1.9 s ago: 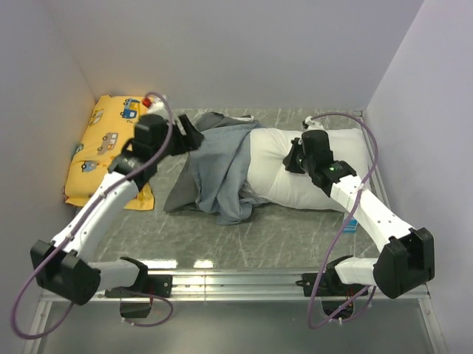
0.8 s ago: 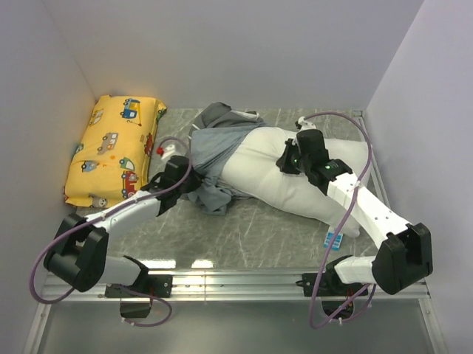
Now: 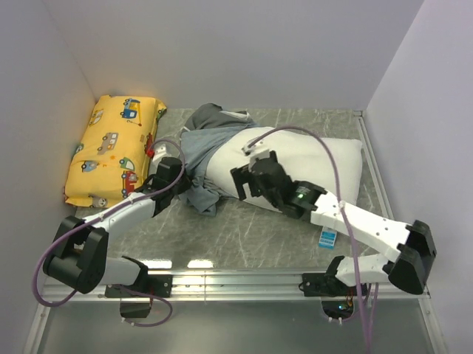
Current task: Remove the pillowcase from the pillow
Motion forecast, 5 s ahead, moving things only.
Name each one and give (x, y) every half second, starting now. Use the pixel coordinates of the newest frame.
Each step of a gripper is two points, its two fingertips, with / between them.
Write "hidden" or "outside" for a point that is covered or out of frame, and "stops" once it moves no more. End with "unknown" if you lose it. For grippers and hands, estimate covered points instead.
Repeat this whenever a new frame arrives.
white pillow: (282, 171) (276, 166) (274, 163) (276, 162) (278, 172) (282, 171) (285, 157) (287, 159) (291, 166) (292, 167) (288, 164)
grey-blue pillowcase: (209, 154) (204, 157) (201, 163) (200, 172) (193, 167) (210, 172) (232, 175) (224, 160) (223, 162) (222, 163) (213, 161)
robot's left gripper: (190, 179)/(190, 179) (189, 176)/(189, 176) (180, 139)/(180, 139) (152, 138)/(152, 138) (168, 119)/(184, 116) (219, 152)/(230, 151) (199, 133)/(220, 129) (205, 142)/(229, 141) (223, 160)/(223, 160) (221, 157)/(221, 157) (206, 150)/(206, 150)
robot's right gripper: (238, 182)/(261, 171) (247, 180)/(247, 180) (261, 148)/(261, 148) (278, 154)/(278, 154) (274, 142)/(274, 142) (252, 138)/(252, 138) (251, 132)/(251, 132) (258, 128)/(260, 130) (263, 124)/(277, 130) (267, 118)/(290, 122) (280, 152)/(280, 152)

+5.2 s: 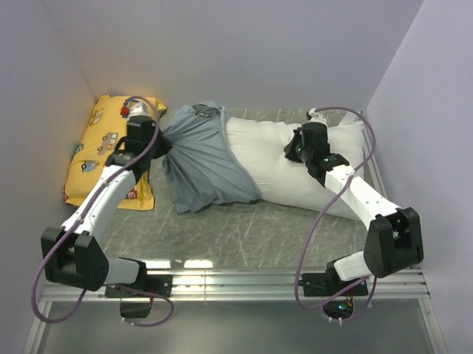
white pillow: (285, 162) (287, 162) (287, 162) (287, 162) (286, 163) (285, 161) (291, 164) (287, 181) (274, 193) (276, 200) (273, 196)
grey-blue pillowcase: (206, 160) (199, 160) (201, 161) (202, 162) (198, 162) (198, 158) (190, 156) (186, 156) (186, 153) (189, 159) (192, 160)
robot's left gripper: (170, 143)/(170, 143) (155, 150)/(162, 145) (191, 158)/(213, 155) (204, 180)/(207, 179) (204, 176)/(204, 176) (194, 167)/(194, 167) (156, 155)/(156, 155) (160, 157)/(160, 157) (160, 142)/(160, 142) (164, 129)/(177, 118) (200, 146)/(202, 145)
robot's right gripper: (287, 149)/(287, 149) (290, 150)/(290, 150) (292, 150)/(292, 150) (285, 149)/(294, 151) (246, 163)/(269, 160) (258, 160)/(258, 160) (286, 153)/(286, 153) (288, 157)/(288, 157) (279, 166)/(279, 166) (278, 174)/(278, 174) (278, 170)/(278, 170)

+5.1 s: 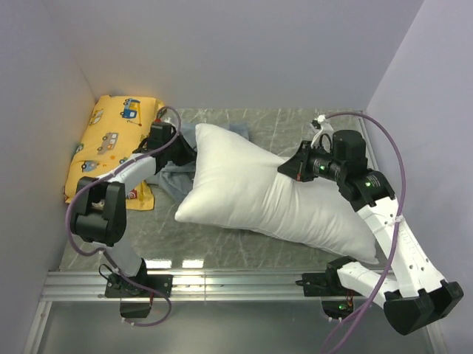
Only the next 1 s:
white pillow: (272, 195) (266, 166) (274, 167)
robot's left gripper: (200, 157)/(200, 157) (202, 172)/(202, 172) (191, 162)/(196, 159)
robot's right gripper: (279, 167)/(279, 167) (284, 131)/(284, 131) (267, 146)/(267, 146)

